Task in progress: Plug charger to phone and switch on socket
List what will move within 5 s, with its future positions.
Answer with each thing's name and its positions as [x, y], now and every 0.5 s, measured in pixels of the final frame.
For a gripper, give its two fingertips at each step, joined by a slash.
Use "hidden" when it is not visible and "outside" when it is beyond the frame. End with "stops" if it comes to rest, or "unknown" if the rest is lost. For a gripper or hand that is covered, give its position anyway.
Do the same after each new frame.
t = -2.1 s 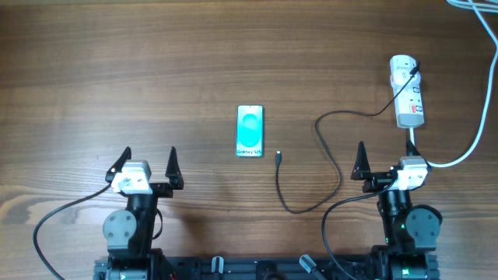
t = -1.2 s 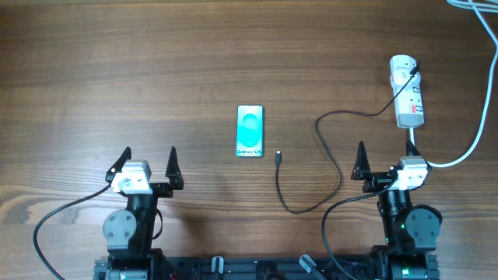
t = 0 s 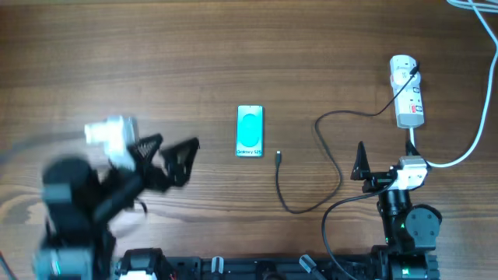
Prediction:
smartphone with turquoise screen: [250, 131] [250, 131] [250, 131] [250, 131] [250, 131] [250, 133] [260, 130] [272, 115] [263, 101] [254, 87] [251, 81]
robot's left gripper: [161, 131]/[195, 137] [214, 125]/[254, 116] [227, 123]/[264, 119] [231, 133]/[266, 131] [234, 133]/[268, 133] [238, 134]/[262, 134] [255, 147]/[281, 146] [265, 109]/[274, 85] [250, 95]/[253, 62] stops
robot's right gripper: [361, 143]/[405, 141] [361, 143]/[405, 141] [361, 143]/[405, 141] [361, 143]/[405, 141] [361, 143]/[405, 141] [361, 143]/[405, 141] [361, 143]/[405, 141] [361, 143]/[405, 141] [361, 143]/[405, 141] [352, 150]/[371, 136] [326, 131]/[350, 128]

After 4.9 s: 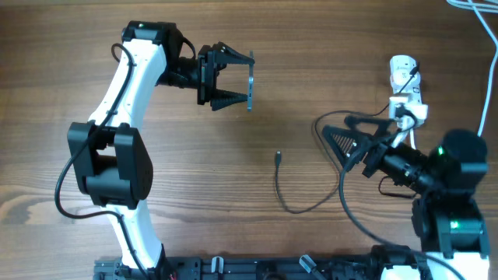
smartphone with turquoise screen: [251, 81] [251, 81] hidden hidden hidden hidden hidden hidden hidden hidden [209, 76]
robot's left gripper: [250, 95]/[252, 61] [250, 95]/[252, 61] [250, 95]/[252, 62] [250, 95]/[252, 62] [250, 95]/[252, 62] [250, 94]/[252, 61] [249, 96]/[251, 56] [249, 91]/[251, 62] [249, 88]/[251, 71] [250, 78]/[250, 78] [199, 79]/[199, 79]
robot's right gripper: [325, 129]/[346, 118] [283, 117]/[329, 107] [226, 93]/[274, 87] [240, 82]/[261, 81] [240, 80]/[256, 79] [249, 75]/[252, 75] [261, 67]/[262, 68] [261, 79]/[261, 80] [257, 78]/[258, 79] [252, 58]/[270, 99] [290, 124]/[324, 131]

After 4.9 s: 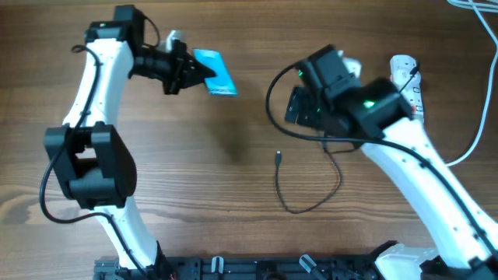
smartphone with turquoise screen: [216, 73] [185, 85] [181, 87] [181, 87] [181, 87] [212, 83] [251, 77] [266, 75] stops
black charger cable: [328, 151] [328, 151] [328, 151] [328, 151] [328, 151] [326, 149] [324, 147] [323, 144] stops
robot's left gripper: [216, 77]/[216, 76] [181, 90]/[181, 90] [181, 90]/[181, 90] [181, 91]/[181, 90] [181, 91]/[181, 90] [198, 83]/[199, 83] [257, 79]/[257, 79] [259, 80]/[259, 80] [264, 83]/[264, 83] stops
robot's right gripper: [297, 107]/[341, 117] [273, 162]/[292, 164] [273, 167]/[282, 168] [276, 167]/[283, 168] [277, 166]/[281, 167] [272, 165]/[272, 165] [258, 150]/[259, 150] [267, 141]/[267, 141] [263, 135]/[263, 135] stops

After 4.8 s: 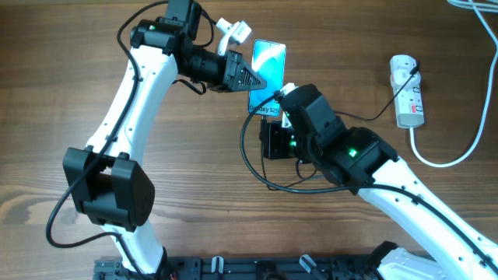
smartphone with turquoise screen: [267, 78] [268, 79] [268, 79] [268, 77] [264, 76] [254, 91] [251, 108] [254, 111] [252, 117] stops
robot's left gripper: [264, 84]/[264, 84] [264, 85]/[264, 85] [266, 86]/[266, 86] [267, 85]/[267, 85] [264, 83]/[264, 83] [246, 95]/[246, 94] [254, 112]/[255, 111] [254, 118]/[254, 118] [237, 125]/[255, 122] [175, 81]/[213, 71] [173, 82]/[212, 71]
robot's right gripper: [263, 135]/[263, 135] [261, 135]/[261, 135] [264, 135]/[264, 135] [264, 133]/[264, 133] [261, 125]/[266, 124] [257, 137]/[296, 138] [254, 141]/[291, 145] [253, 142]/[290, 146] [256, 148]/[293, 152] [380, 80]/[421, 103] [437, 84]/[471, 107]

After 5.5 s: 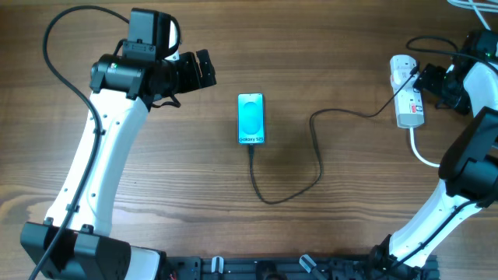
robot's right gripper: [421, 87]/[454, 104] [419, 88]/[451, 105] [415, 100]/[447, 120] [406, 63]/[452, 81] [386, 115]/[432, 127] [357, 122]/[405, 123] [350, 144]/[395, 132] [342, 150]/[385, 138] [355, 144]/[398, 140] stops

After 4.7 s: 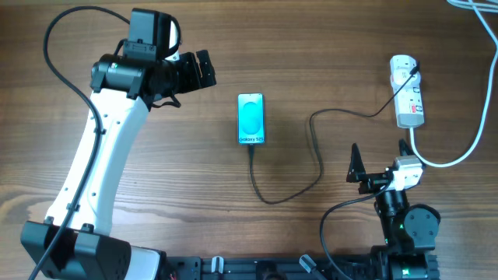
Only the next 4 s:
robot's left gripper: [173, 82]/[212, 72] [169, 101]/[208, 92] [158, 137]/[197, 145] [147, 144]/[188, 152] [134, 147]/[176, 150] [126, 150]/[168, 148] stops

